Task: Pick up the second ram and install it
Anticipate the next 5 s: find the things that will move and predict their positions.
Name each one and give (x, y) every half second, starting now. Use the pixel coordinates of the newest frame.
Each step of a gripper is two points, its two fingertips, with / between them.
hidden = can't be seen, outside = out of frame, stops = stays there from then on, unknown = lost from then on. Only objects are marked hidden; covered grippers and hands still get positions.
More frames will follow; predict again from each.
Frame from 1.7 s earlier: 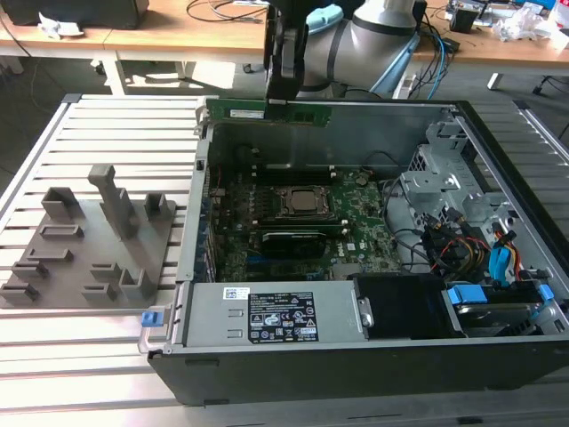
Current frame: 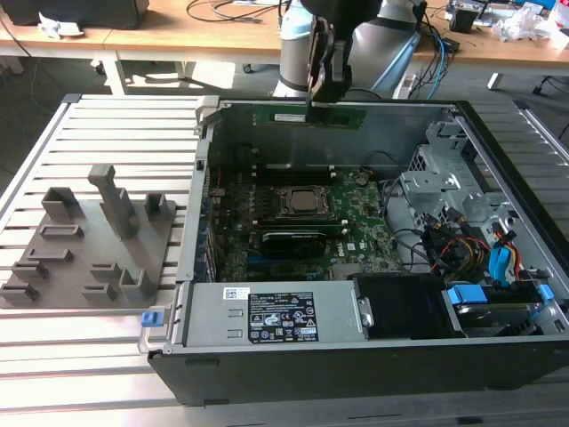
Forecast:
green RAM stick: (309, 117) (311, 128) (313, 139) (316, 150) (318, 161) (319, 166) (318, 166) (318, 167) (317, 169) (317, 173) (316, 177)
gripper: (308, 131)/(308, 133) (320, 138)/(321, 140) (323, 148)/(323, 150) (321, 159)/(322, 161) (320, 170)/(320, 172) (319, 175)/(319, 177) (319, 175)/(319, 177) (319, 175)/(319, 177) (318, 177)/(318, 179) (317, 181)/(317, 183) (316, 185)/(317, 187)

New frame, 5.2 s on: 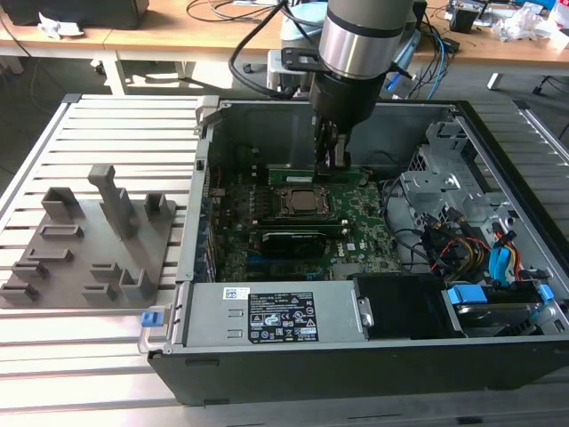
green RAM stick: (316, 178) (315, 182) (314, 187) (313, 190) (312, 194) (311, 197) (311, 198) (310, 201) (307, 206) (304, 211) (301, 215)
gripper: (316, 186)/(316, 188) (316, 191)/(316, 193) (315, 194)/(315, 196) (315, 197)/(315, 199) (314, 200)/(315, 202) (314, 203)/(314, 205) (314, 205)/(314, 207) (313, 207)/(314, 209) (311, 211)/(311, 213) (306, 216)/(306, 219) (304, 222)/(305, 224)

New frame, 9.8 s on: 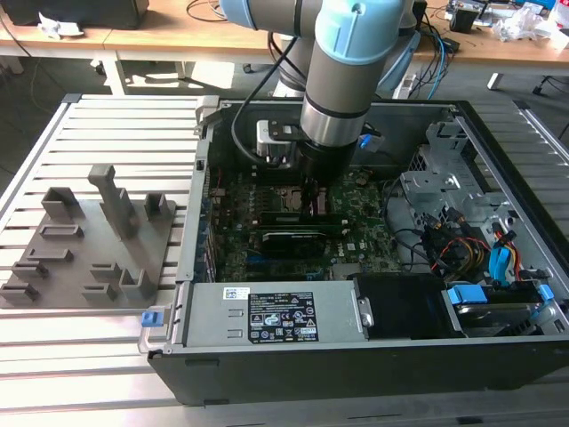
gripper: (304, 225)/(304, 226) (304, 226)/(304, 228) (304, 227)/(304, 229) (304, 219)/(305, 225) (306, 208)/(306, 208) (311, 208)/(311, 208) (312, 208)/(312, 208) (310, 208)/(310, 209) (310, 208)/(310, 209) (328, 209)/(329, 210) (336, 216)/(336, 217)

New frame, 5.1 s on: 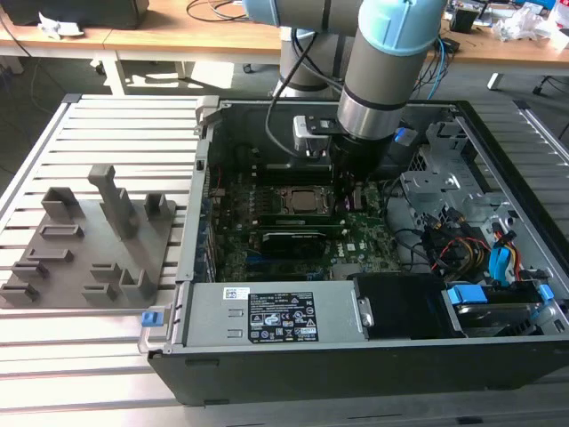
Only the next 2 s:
gripper: (335, 219)/(335, 219) (324, 218)/(324, 218) (299, 219)/(299, 219) (276, 220)/(276, 220) (270, 223)/(270, 224)

